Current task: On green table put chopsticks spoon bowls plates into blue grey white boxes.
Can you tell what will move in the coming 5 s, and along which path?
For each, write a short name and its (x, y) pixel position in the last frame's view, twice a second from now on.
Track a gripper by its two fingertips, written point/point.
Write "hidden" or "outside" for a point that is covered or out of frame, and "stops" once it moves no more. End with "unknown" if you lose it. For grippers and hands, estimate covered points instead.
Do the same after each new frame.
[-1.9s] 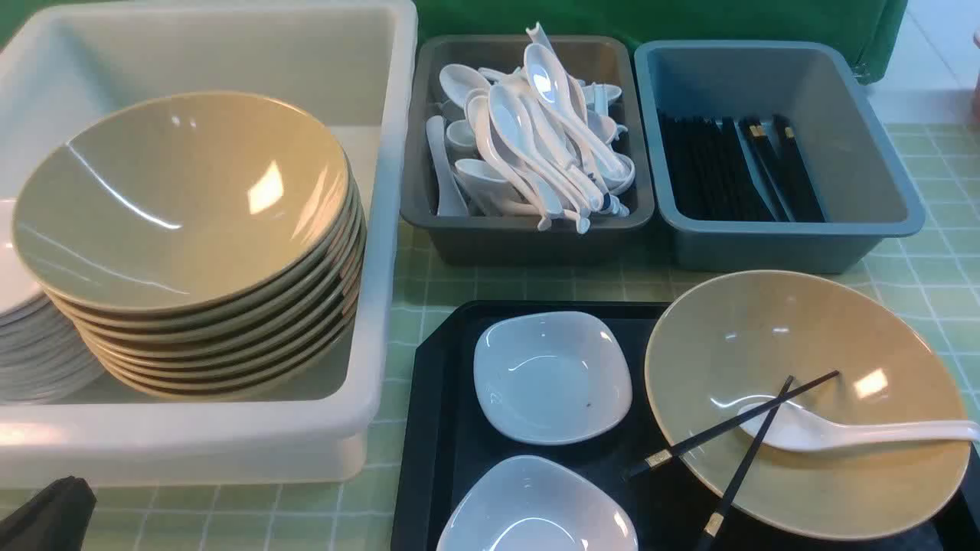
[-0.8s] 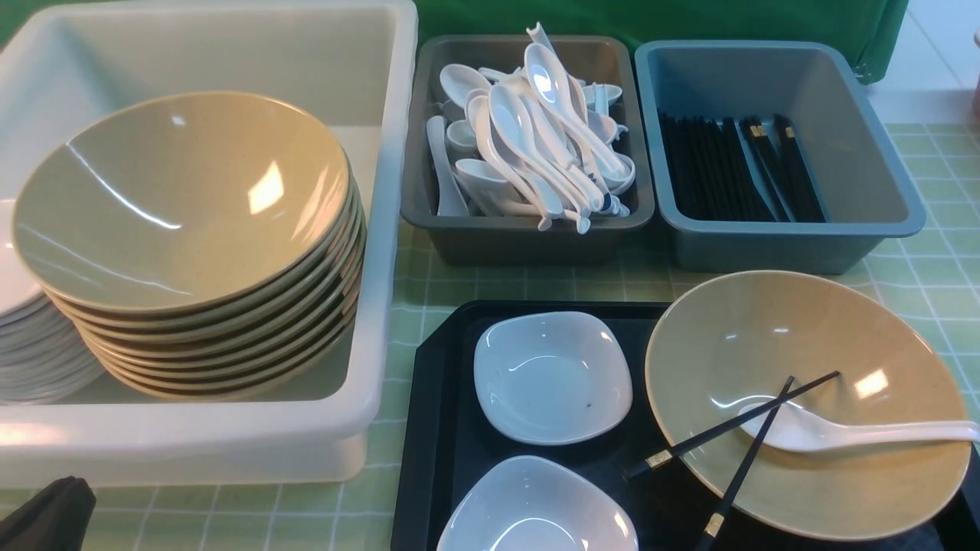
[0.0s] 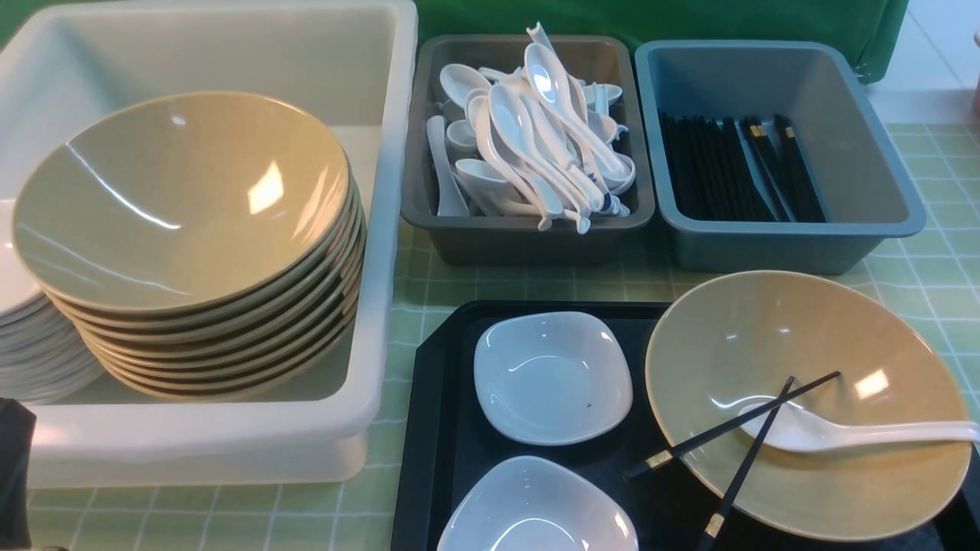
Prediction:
black chopstick with gold band: (733, 424) (733, 424) (733, 424) (733, 424) (733, 424) (733, 413) (733, 403) (730, 394) (729, 389) (729, 390) (744, 354)
black chopstick with gold band: (746, 465) (746, 465) (746, 465) (746, 465) (746, 465) (737, 437) (729, 418) (721, 416) (717, 416) (720, 419) (734, 365)
robot's left gripper: (18, 408)/(18, 408) outside outside (211, 325)/(211, 325) (356, 421)/(356, 421) (365, 431)/(365, 431) stops
robot's right gripper: outside outside outside (906, 335)/(934, 324) (797, 420)/(785, 364) (748, 441)/(729, 378) (734, 377)/(732, 369) (716, 363)/(715, 351) (719, 397)/(708, 334) (710, 413)/(704, 369) (713, 391)/(712, 387)

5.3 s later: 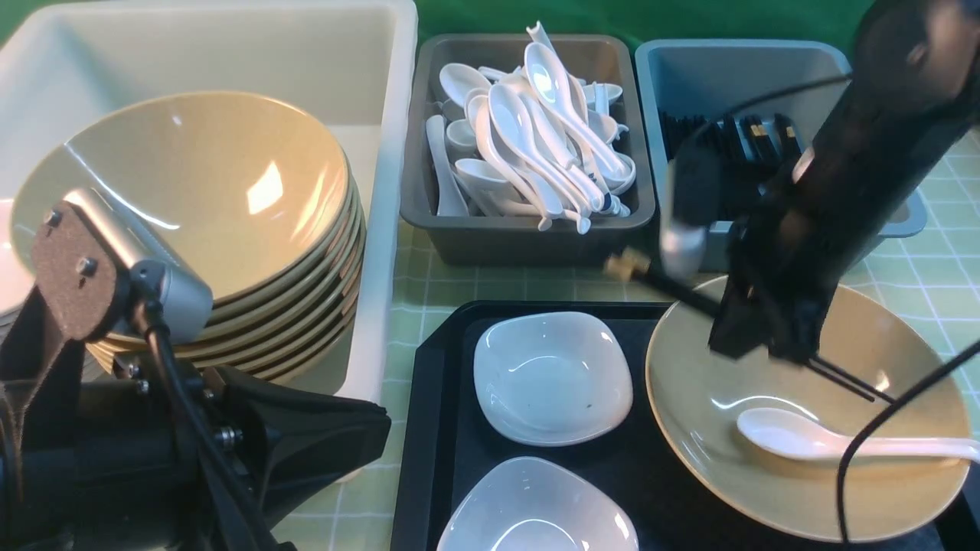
black chopstick with gold band: (753, 332) (744, 218) (735, 104) (727, 150) (721, 168) stops
black chopstick with gold band: (743, 332) (737, 218) (732, 104) (713, 150) (703, 168) stops
white soup spoon: (854, 441) (854, 441) (854, 441) (854, 441) (854, 441) (854, 441) (781, 365) (659, 240) (537, 114) (532, 131) hidden
robot's left gripper: (373, 431)/(373, 431) (403, 431)/(403, 431) (514, 289)/(514, 289) (521, 317)/(521, 317) (482, 317)/(482, 317) (458, 360)/(458, 360) (458, 402)/(458, 402) (456, 400)/(456, 401) (454, 326)/(454, 326) (406, 311)/(407, 312) (444, 385)/(452, 390)
robot's right gripper: (714, 326)/(714, 322) (720, 149)/(723, 149) (742, 78)/(745, 80) (771, 86)/(797, 115) (868, 46)/(914, 33) (875, 393)/(890, 324) (847, 447)/(854, 400) (715, 255)/(722, 243) (526, 48)/(541, 45) (547, 48)/(585, 33) (728, 64)/(775, 31)

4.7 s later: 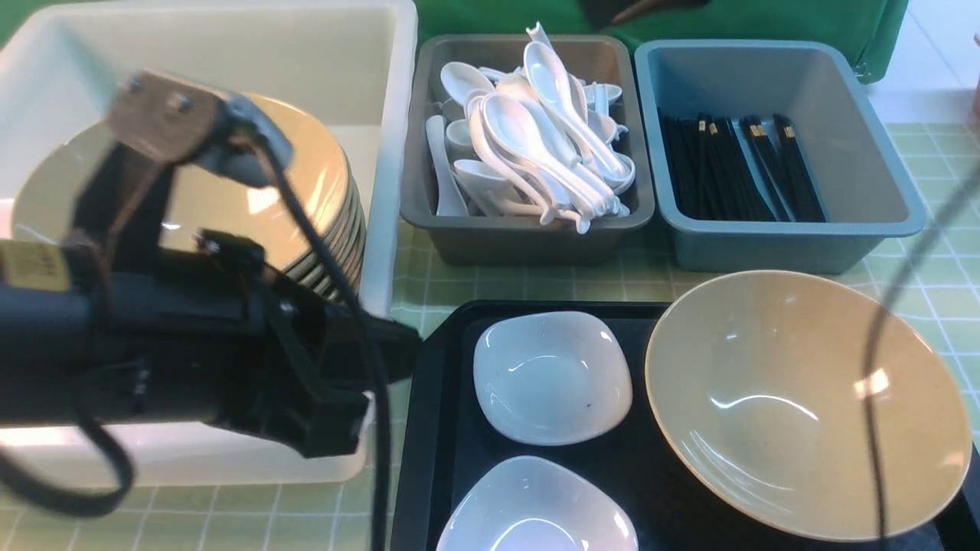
large tan bowl: (807, 406) (807, 406) (807, 406) (802, 391) (703, 291) (359, 135) (242, 167) (171, 187) stops
small white square dish: (551, 378) (551, 378) (551, 378) (551, 378) (551, 378) (551, 378) (551, 378) (552, 378) (553, 379) (554, 381) (581, 378)
robot's left gripper: (404, 352)/(407, 354) (492, 353)/(518, 367) (654, 348)/(711, 369) (688, 366)/(695, 369) (635, 181)/(637, 181) (105, 119)/(108, 118) (14, 232)/(17, 229) outside/(21, 224) (115, 176)/(210, 193) (303, 429)/(343, 482) (313, 418)/(343, 454)
robot's right gripper: outside (830, 251)/(874, 197) (947, 460)/outside (977, 429)/(978, 426) (889, 347)/(891, 343) (664, 319)/(665, 312) (521, 372)/(523, 363) (536, 298)/(543, 287) (643, 285)/(687, 277) (615, 349)/(653, 351) (622, 350)/(627, 351)

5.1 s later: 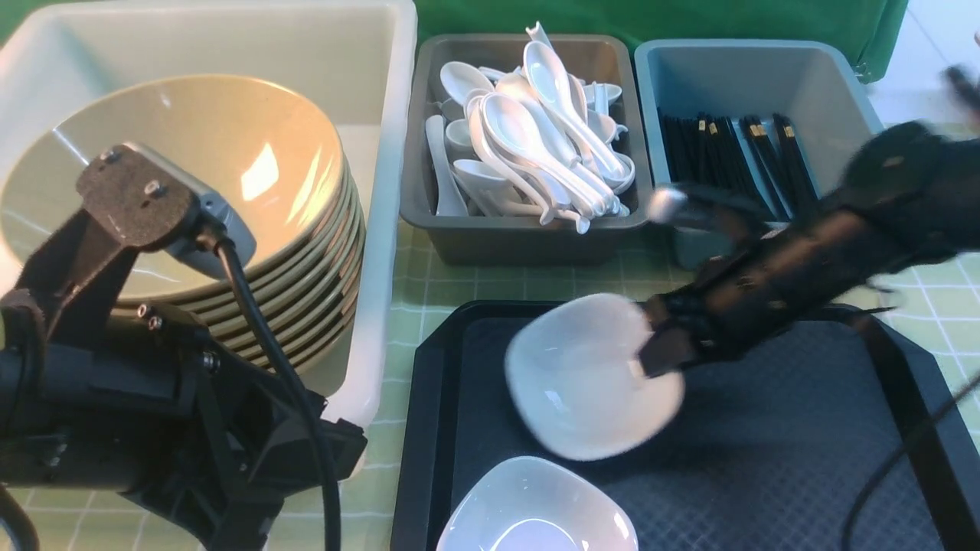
small white square dish: (594, 376) (721, 461) (732, 464) (732, 464) (734, 465) (709, 374) (628, 133) (83, 124) (0, 168) (0, 239) (0, 253)
robot's left gripper: (314, 416)/(343, 451) (327, 371)/(359, 402) (371, 294)/(434, 324) (586, 365)/(649, 408) (652, 386)/(695, 427) (705, 444)/(707, 445) (551, 95)/(553, 95) outside outside outside outside
robot's right gripper: (656, 339)/(660, 340) (792, 437)/(800, 438) (795, 415)/(848, 411) (880, 412)/(937, 366) (917, 471)/(968, 405) (912, 494)/(960, 419) (848, 391)/(851, 341) (544, 280)/(544, 274) (277, 354)/(280, 345) (225, 305)/(232, 296) (288, 259)/(296, 252)

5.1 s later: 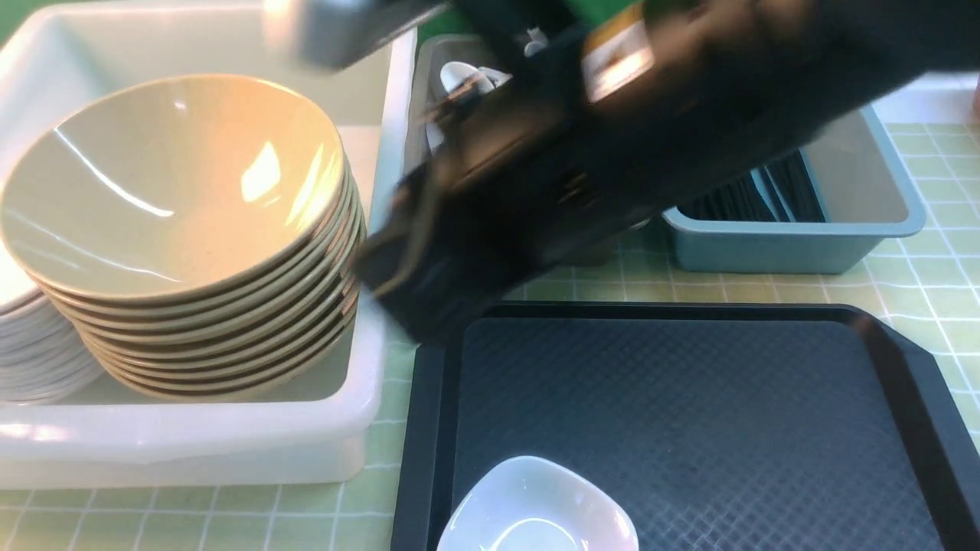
small white square dish: (537, 533) (537, 533) (537, 533) (537, 533) (473, 454) (310, 258) (145, 129) (0, 243) (0, 248) hidden hidden
robot's left gripper: outside (237, 241)/(313, 263) (491, 440)/(541, 485) (499, 452)/(546, 491) (509, 526)/(516, 532) (543, 335)/(544, 336) outside outside outside outside (133, 177)/(187, 181)
robot's right gripper: (333, 227)/(342, 220) (643, 291)/(650, 279) (671, 324)/(680, 308) (679, 368)/(687, 349) (679, 370)/(687, 349) (674, 355)/(683, 331) (543, 301)/(550, 277) (397, 355)/(398, 349) (398, 355)/(399, 349) (722, 91)/(726, 87) outside

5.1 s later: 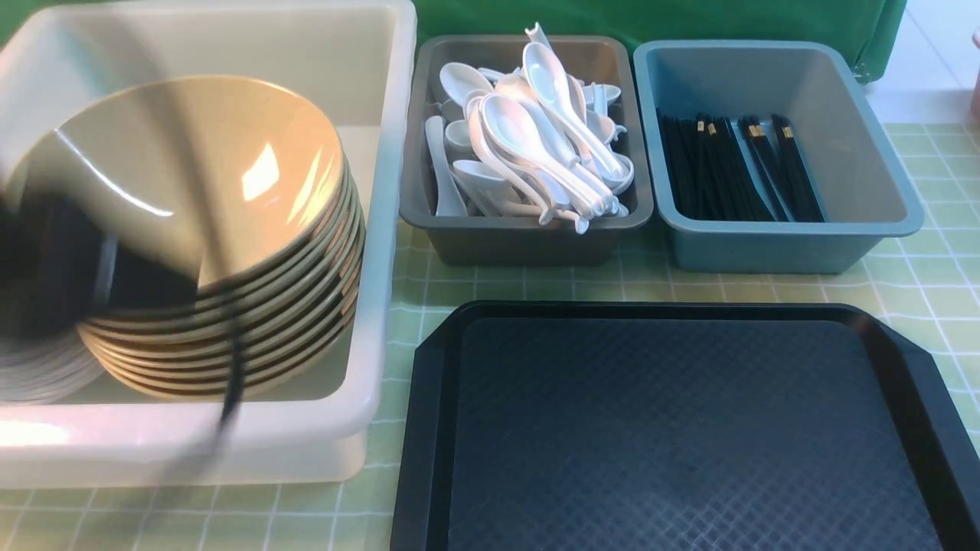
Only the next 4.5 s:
robot's left gripper: (150, 276)/(177, 280) outside outside (57, 456)/(57, 456) (72, 489)/(72, 489) stops

